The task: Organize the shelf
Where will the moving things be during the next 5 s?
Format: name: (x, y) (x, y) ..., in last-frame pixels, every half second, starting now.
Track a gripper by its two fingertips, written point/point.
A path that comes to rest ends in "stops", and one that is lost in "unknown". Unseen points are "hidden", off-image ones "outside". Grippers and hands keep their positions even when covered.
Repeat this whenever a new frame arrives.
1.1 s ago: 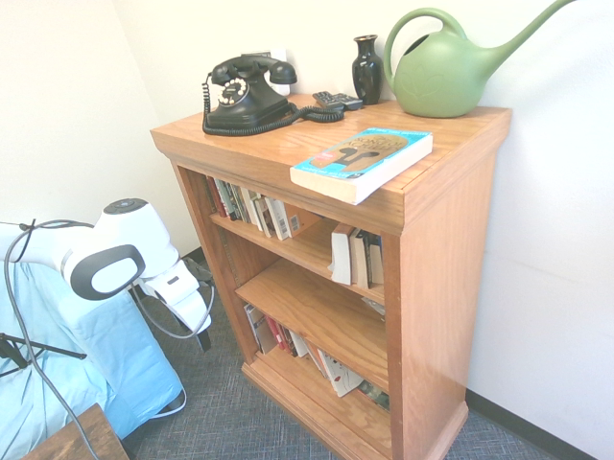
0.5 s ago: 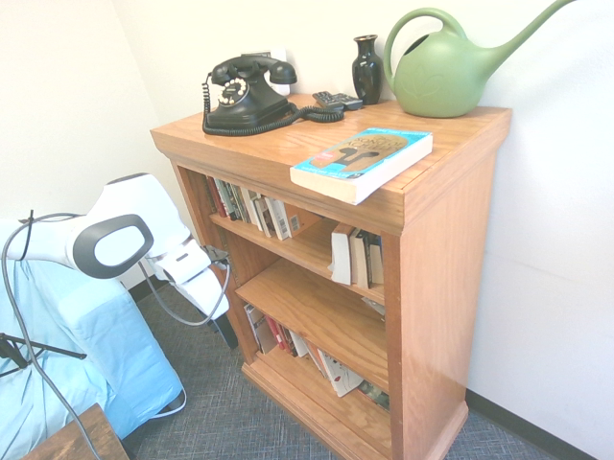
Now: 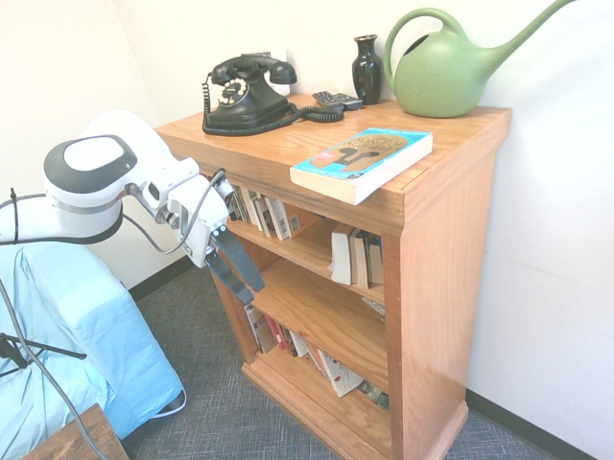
blue paperback book: (364, 160) (364, 160) (364, 160) (364, 160) (364, 160) (364, 160) (365, 161) (366, 161) (366, 160) (361, 155) (326, 146)
gripper: (258, 281)/(250, 294) (261, 222)/(264, 261) (284, 181)/(291, 226) (302, 162)/(309, 207) (312, 154)/(319, 200) (321, 164)/(325, 209) (328, 156)/(333, 202) (336, 158)/(338, 203) (341, 168)/(342, 193) (342, 178)/(342, 186) (287, 173)/(288, 179)

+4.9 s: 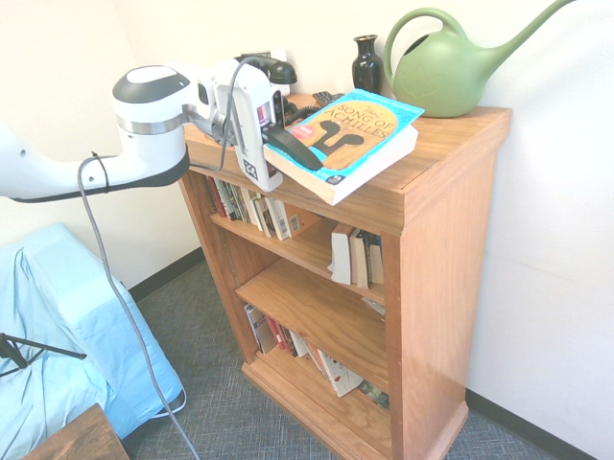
blue paperback book: (345, 143) (247, 160) (202, 229) (217, 261) (240, 253) (255, 252) (266, 245) (273, 238) (279, 232) (284, 225) (286, 224)
gripper: (308, 169)/(309, 176) (212, 202)/(212, 204) (187, 280)/(186, 279) (199, 299)/(197, 297) (224, 291)/(220, 288) (243, 287)/(238, 285) (260, 285)/(255, 283) (266, 262)/(262, 260) (278, 260)/(274, 258) (279, 246)/(275, 245) (278, 246)/(274, 244)

